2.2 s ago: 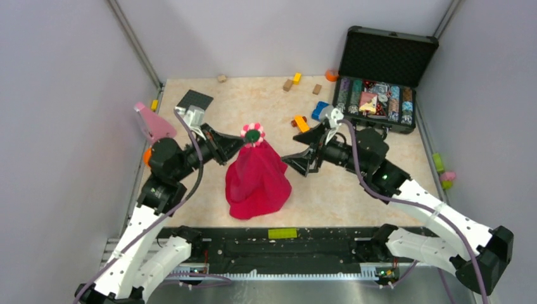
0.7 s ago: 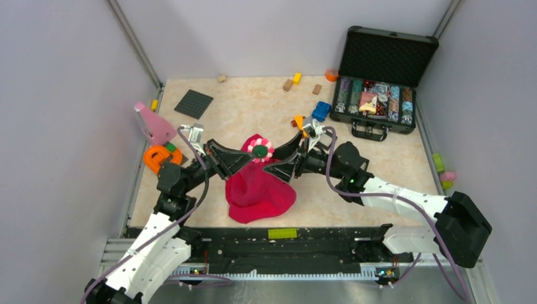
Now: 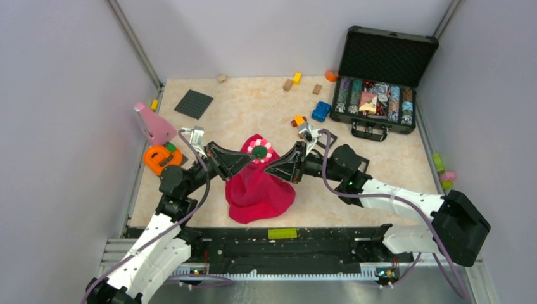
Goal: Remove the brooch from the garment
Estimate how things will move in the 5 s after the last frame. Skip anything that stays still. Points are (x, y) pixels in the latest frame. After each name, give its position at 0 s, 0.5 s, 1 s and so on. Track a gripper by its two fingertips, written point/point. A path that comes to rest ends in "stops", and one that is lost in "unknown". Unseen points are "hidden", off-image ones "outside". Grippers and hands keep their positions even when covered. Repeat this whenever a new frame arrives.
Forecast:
pink and green flower brooch: (260, 151) (259, 155) (263, 169) (266, 174) (266, 176) (267, 178) (266, 182) (265, 188) (267, 189) (266, 187) (263, 179)
robot's left gripper: (255, 154)/(255, 154) (255, 156)/(255, 156) (259, 172)/(259, 172) (262, 176)/(262, 176) (261, 179)/(261, 179) (264, 182)/(264, 182) (261, 181)/(265, 184) (259, 182)/(263, 184) (263, 185)/(264, 186) (265, 184)/(265, 184) (256, 169)/(256, 169)
robot's right gripper: (264, 169)/(264, 167) (267, 167)/(271, 159) (276, 184)/(283, 175) (272, 185)/(278, 178) (271, 181)/(274, 177) (271, 177)/(272, 176) (269, 179)/(269, 179) (268, 185)/(268, 185) (270, 186)/(270, 185) (269, 183)/(270, 180) (272, 188)/(276, 175)

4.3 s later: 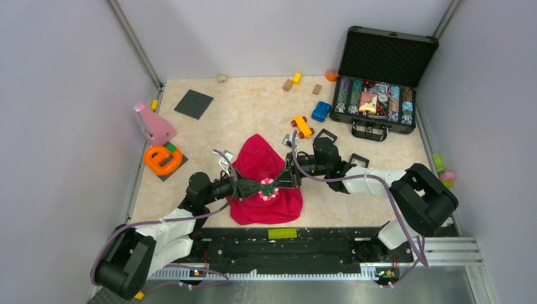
pink and green flower brooch: (268, 189) (264, 182) (261, 175) (259, 172) (261, 173) (263, 177) (265, 179) stops
robot's left gripper: (265, 186)/(265, 186) (258, 172)/(258, 172) (255, 165)/(255, 165) (256, 171)/(256, 171) (256, 171)/(256, 171) (259, 175)/(259, 175) (262, 177)/(262, 177) stops
robot's right gripper: (270, 184)/(270, 184) (270, 181)/(275, 169) (269, 189)/(271, 183) (265, 183)/(265, 183) (267, 186)/(267, 183) (269, 187)/(275, 175) (269, 183)/(274, 173) (269, 186)/(272, 179) (268, 186)/(270, 181) stops

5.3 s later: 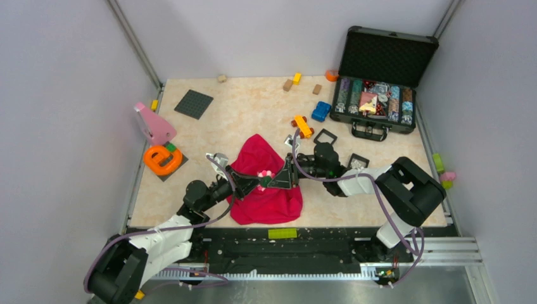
pink and green flower brooch: (265, 181) (265, 181) (265, 180) (266, 180) (268, 182) (270, 183) (273, 188) (275, 191) (273, 188) (270, 184) (271, 183)
robot's left gripper: (263, 178)/(263, 178) (263, 179)/(263, 179) (264, 178)/(264, 178) (263, 178)/(263, 178) (267, 179)/(267, 179) (270, 182)/(270, 182) (271, 188)/(271, 188) (272, 190)/(272, 190) (270, 187)/(270, 187) (267, 180)/(267, 180) (268, 182)/(268, 182)
robot's right gripper: (267, 184)/(268, 182) (267, 184)/(268, 183) (266, 184)/(268, 182) (268, 182)/(269, 181) (271, 182)/(272, 181) (271, 180)/(273, 178) (270, 175)/(275, 171) (272, 181)/(279, 172) (276, 196)/(283, 186) (275, 195)/(280, 188) (275, 192)/(276, 192)

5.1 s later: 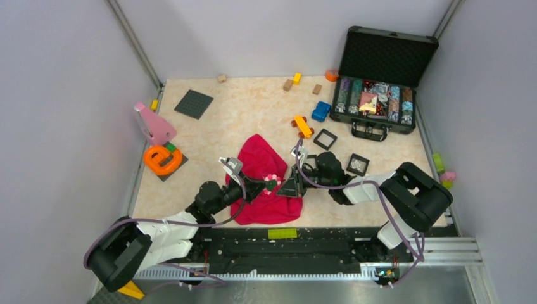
robot's left gripper: (269, 182)/(269, 182) (269, 182)/(270, 182) (270, 185)/(272, 186) (271, 186)/(271, 186) (272, 189)/(273, 190) (273, 191)/(274, 192) (273, 191)/(274, 192) (274, 192)/(275, 193) (274, 192)/(275, 193) (276, 193)/(276, 194) (273, 188)/(277, 194)
robot's right gripper: (275, 192)/(276, 192) (276, 192)/(276, 191) (275, 189)/(275, 189) (275, 190)/(276, 189) (276, 190)/(282, 182) (276, 194)/(280, 187) (274, 193)/(277, 187) (275, 198)/(280, 190) (276, 197)/(278, 193) stops

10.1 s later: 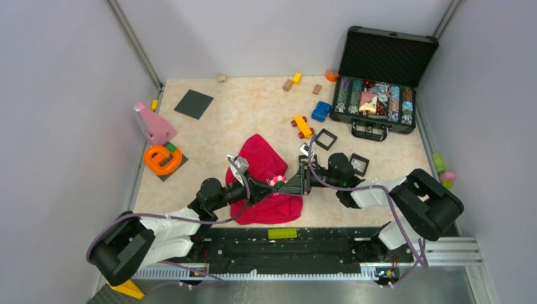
robot's left gripper: (277, 190)/(277, 190) (278, 190)/(278, 190) (278, 196)/(278, 196) (274, 192)/(274, 192) (271, 188)/(271, 188) (267, 183)/(267, 183) (267, 182)/(267, 182) (269, 185)/(269, 185) (274, 188)/(274, 188) (279, 191)/(279, 191) (280, 192)/(280, 192)
robot's right gripper: (278, 190)/(279, 188) (277, 191)/(279, 190) (278, 183)/(282, 177) (280, 183)/(283, 177) (278, 187)/(283, 180) (277, 192)/(280, 185) (276, 190)/(276, 190) (277, 188)/(278, 187) (280, 190)/(280, 190) (284, 194)/(286, 193) (285, 184)/(293, 181)

